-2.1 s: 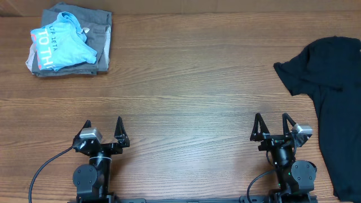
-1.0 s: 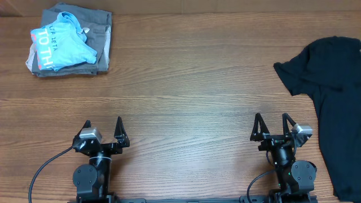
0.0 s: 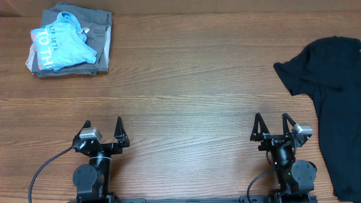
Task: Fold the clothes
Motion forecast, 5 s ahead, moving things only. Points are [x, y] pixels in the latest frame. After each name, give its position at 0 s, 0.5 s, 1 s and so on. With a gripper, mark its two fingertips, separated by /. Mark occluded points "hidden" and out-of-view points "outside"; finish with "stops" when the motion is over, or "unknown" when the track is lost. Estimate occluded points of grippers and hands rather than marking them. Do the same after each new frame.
black t-shirt: [337, 101] [337, 101] [337, 101] [337, 101] [337, 101] [337, 101] [337, 101] [337, 101] [337, 101] [337, 101] [326, 100]
robot's right gripper: [257, 114]/[283, 115] [257, 114]/[283, 115] [259, 112]/[283, 110] [266, 127]/[287, 108] [285, 65]/[317, 66] [277, 39]/[309, 44] [280, 62]/[305, 63] [273, 65]/[295, 67] [269, 67]/[289, 69] [274, 68]/[288, 70] [268, 65]/[268, 65]

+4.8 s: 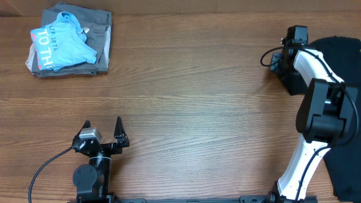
black t-shirt: [337, 101] [309, 99] [259, 94] [228, 92] stops
black garment with white logo: hidden [322, 116] [277, 107] [249, 101] stops
robot's right gripper: [278, 68]/[279, 68] [225, 66]/[225, 66] [160, 99]/[160, 99] [151, 108]/[151, 108] [150, 77]/[165, 76] [172, 86]/[189, 85] [188, 85]/[202, 88] [232, 76]/[258, 93] [295, 94]/[316, 119] [327, 108]/[342, 139] [300, 124]/[310, 154]

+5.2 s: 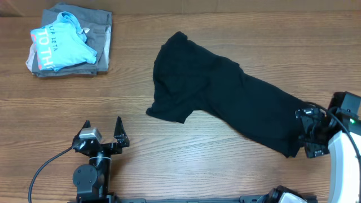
robot's right gripper: [298, 118]/[307, 147] [295, 129]/[301, 157] [288, 127]/[293, 155] [284, 128]/[288, 152] [285, 142]/[285, 142] [293, 142]/[294, 147] [286, 133]/[290, 151] [286, 138]/[289, 152] [286, 144]/[288, 152] [292, 145]/[292, 145] [296, 129]/[296, 129]

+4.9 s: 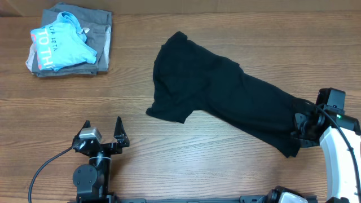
robot's left gripper: [89, 122]/[118, 118] [89, 122]/[118, 118] [97, 114]/[126, 116] [102, 97]/[133, 107] [147, 67]/[176, 80] [184, 68]/[206, 85] [193, 62]/[214, 78] [184, 67]/[207, 79] [164, 76]/[187, 77] [160, 87]/[184, 84] [164, 90]/[185, 87]
robot's right gripper: [298, 130]/[298, 130] [295, 127]/[295, 127] [293, 125]/[293, 125] stops

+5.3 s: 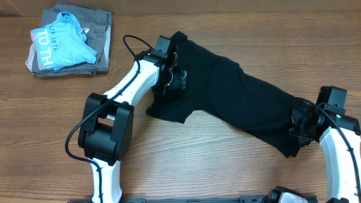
robot's left gripper: [166, 87]/[185, 85] [177, 86]/[177, 86] [180, 72]/[180, 72] [161, 67]/[178, 64] [160, 92]/[173, 90] [171, 100]/[180, 99] [170, 101]/[177, 100] [159, 99]/[164, 98] [162, 96]/[169, 95] [163, 96]/[170, 95] [165, 99]/[170, 98]

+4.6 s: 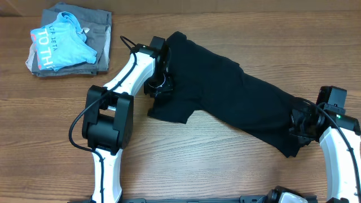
black t-shirt: [227, 93] [227, 93] [227, 93] [227, 93] [225, 99] [214, 125] [204, 151] [195, 151] [219, 80] [172, 38] [195, 80]
robot's left gripper: [163, 97]/[170, 95] [166, 99]/[169, 98] [166, 93]/[166, 93] [162, 80]/[162, 80] [150, 75]/[150, 75] [118, 88]/[118, 88] [71, 116]/[71, 116] [89, 73]/[89, 72] [121, 6]/[121, 6] [61, 10]/[61, 10] [128, 63]/[128, 63]
robot's right gripper: [292, 123]/[292, 123] [292, 123]/[292, 123] [292, 123]/[292, 123] [295, 122]/[295, 122] [305, 120]/[305, 120] [332, 115]/[332, 115] [351, 128]/[351, 128] [347, 93]/[347, 93] [335, 0]/[335, 1] [328, 3]/[328, 3] [298, 51]/[302, 55]

